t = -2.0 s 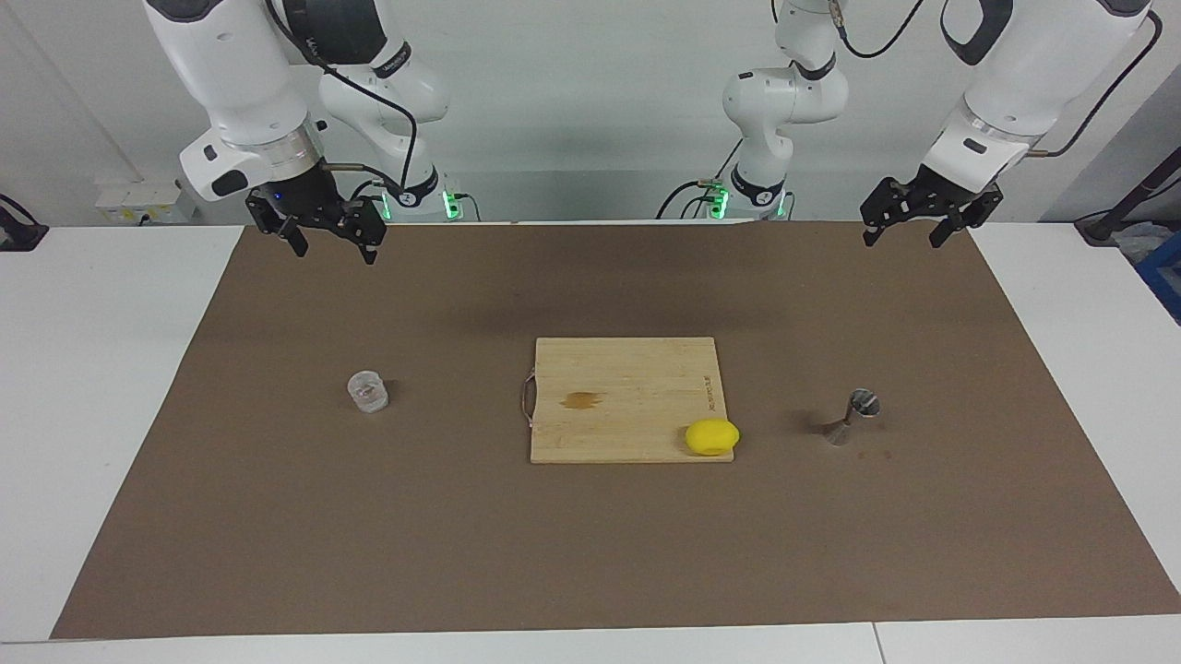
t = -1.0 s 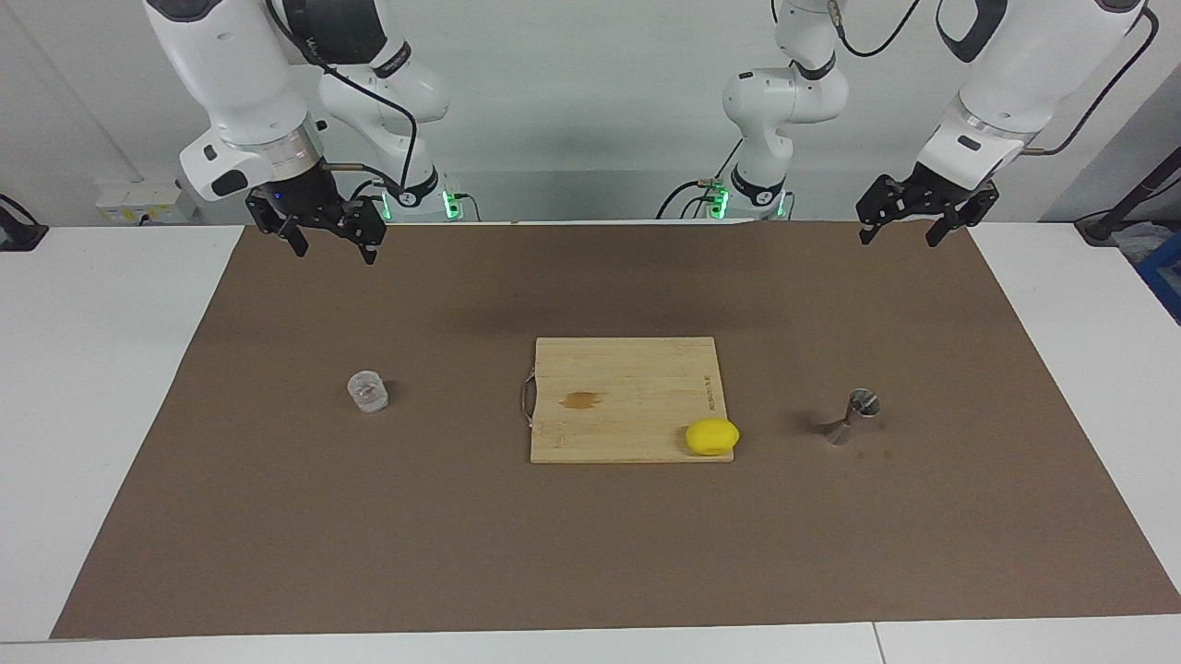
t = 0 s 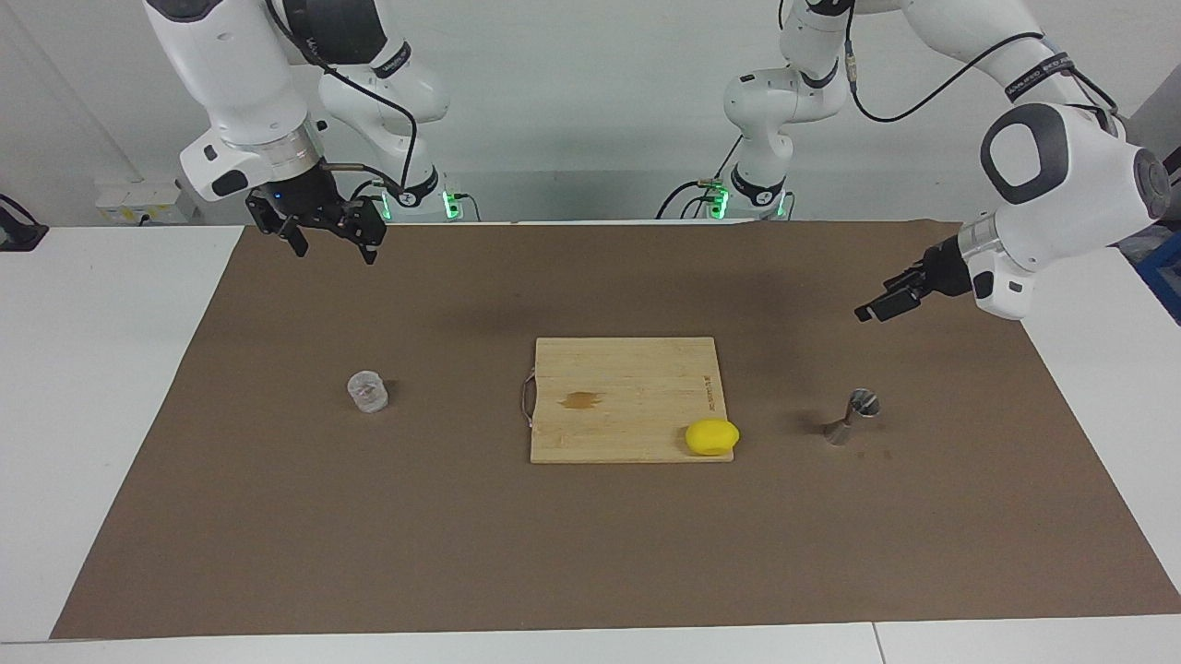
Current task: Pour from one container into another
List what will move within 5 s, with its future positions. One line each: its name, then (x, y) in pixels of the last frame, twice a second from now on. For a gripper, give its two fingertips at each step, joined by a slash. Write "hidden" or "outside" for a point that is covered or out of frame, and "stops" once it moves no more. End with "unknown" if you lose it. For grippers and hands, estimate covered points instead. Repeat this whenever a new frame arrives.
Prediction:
metal jigger: (853, 417) (853, 417) (853, 417) (853, 417) (853, 417) (853, 417) (852, 417) (828, 413) (716, 393) (640, 387) (589, 396)
robot's left gripper: (864, 321)/(884, 291) (893, 368)/(872, 324) (919, 400)/(875, 359) (904, 413)/(859, 374) (892, 425)/(847, 388) (887, 425)/(850, 396) (878, 422)/(854, 402) (835, 413)/(813, 389) (709, 395)/(691, 370) (622, 388)/(604, 365) (597, 403)/(580, 381)

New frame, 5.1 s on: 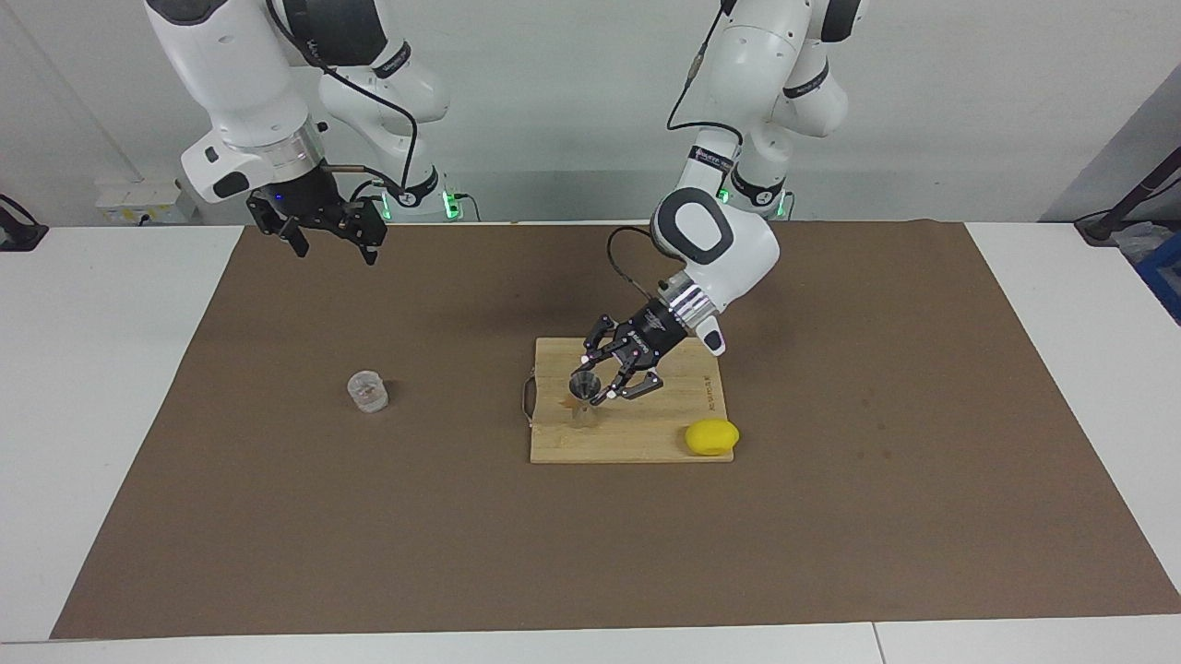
robot's left gripper: (595, 405)/(578, 382) (588, 418)/(571, 395) (600, 424)/(570, 387) (611, 403)/(577, 360) (672, 384)/(648, 342) (766, 387)/(753, 348) (846, 386)/(856, 351) (872, 325)/(923, 315) (878, 254)/(940, 256) stops
robot's right gripper: (306, 252)/(370, 259) (306, 252)/(370, 259) (301, 252)/(364, 260) (300, 253)/(362, 261) (292, 258)/(346, 280) (290, 293)/(321, 330) (318, 364)/(325, 408) (328, 372)/(326, 417) (331, 380)/(327, 423) (346, 379)/(343, 422) (359, 371)/(359, 413)

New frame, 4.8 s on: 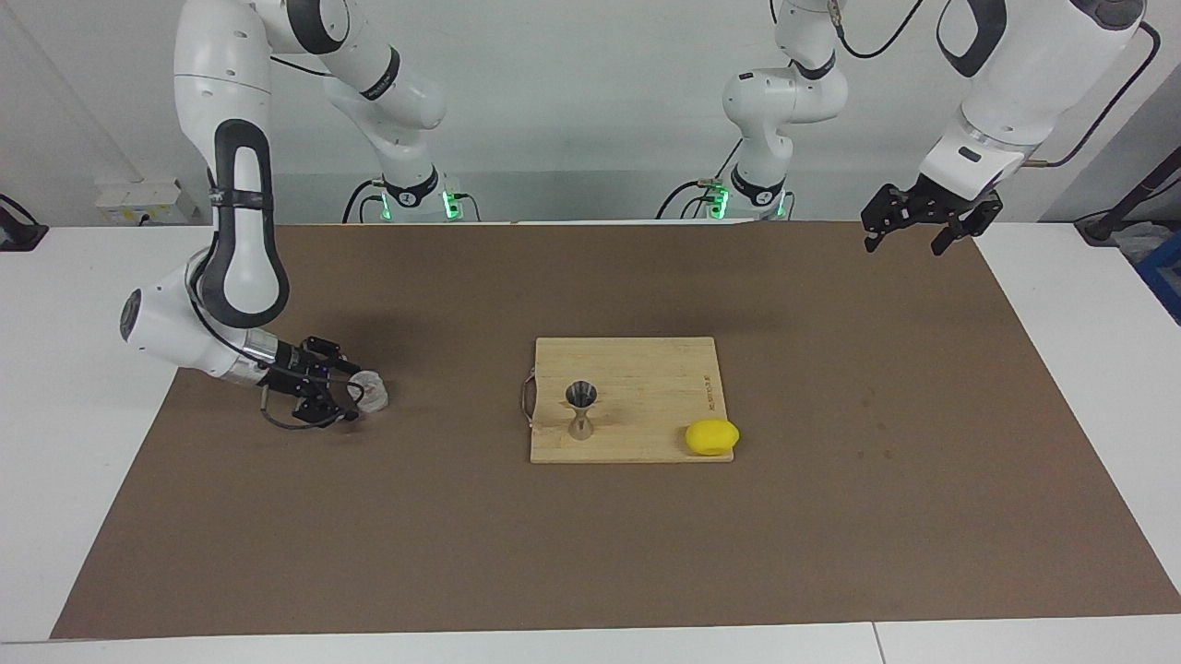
small clear glass: (367, 391) (367, 391) (369, 388) (377, 387) (414, 395) (470, 400) (518, 404) (544, 403) stops
robot's right gripper: (357, 373)/(355, 416) (363, 371)/(362, 413) (367, 383)/(367, 404) (374, 383)/(372, 406) (414, 390)/(410, 415) (464, 391)/(458, 418) (512, 401)/(506, 427) (535, 395)/(534, 420) (541, 393)/(544, 416) stops

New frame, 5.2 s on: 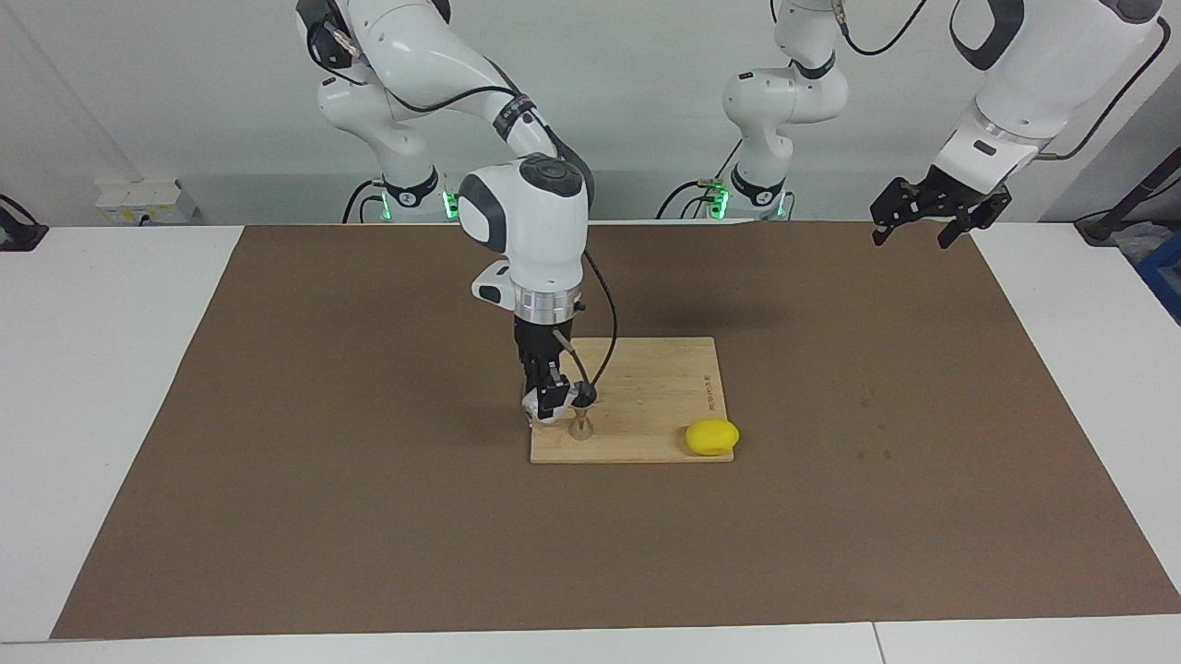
small clear glass: (548, 398) (546, 398) (546, 397) (546, 396) (546, 395) (546, 394) (539, 397) (469, 409) (415, 409) (382, 404) (379, 399)
robot's right gripper: (533, 395)/(544, 416) (532, 395)/(544, 415) (531, 393)/(544, 413) (532, 392)/(546, 412) (531, 389)/(544, 409) (533, 386)/(542, 408) (521, 390)/(525, 414) (449, 407)/(448, 433) (397, 403)/(397, 427) (378, 400)/(377, 423) (352, 405)/(352, 411)

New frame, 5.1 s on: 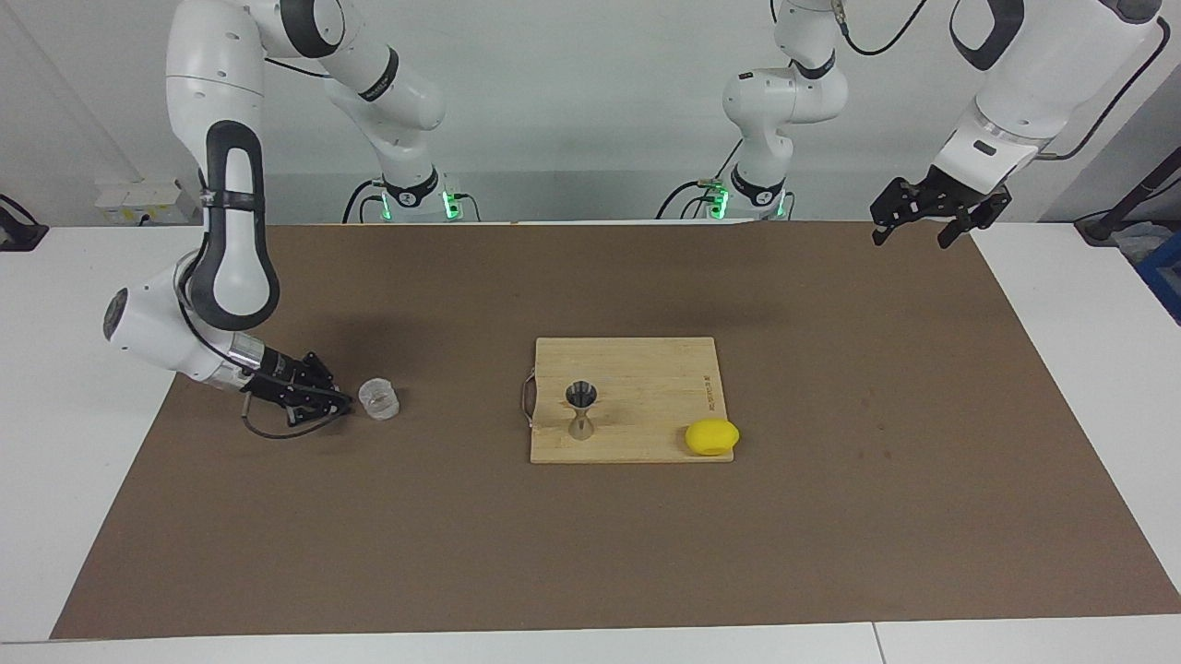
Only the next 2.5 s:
robot's right gripper: (349, 404)/(348, 411) (315, 372)/(311, 409) (338, 339)/(370, 369) (336, 321)/(392, 328) (310, 276)/(378, 279) (297, 241)/(368, 244)

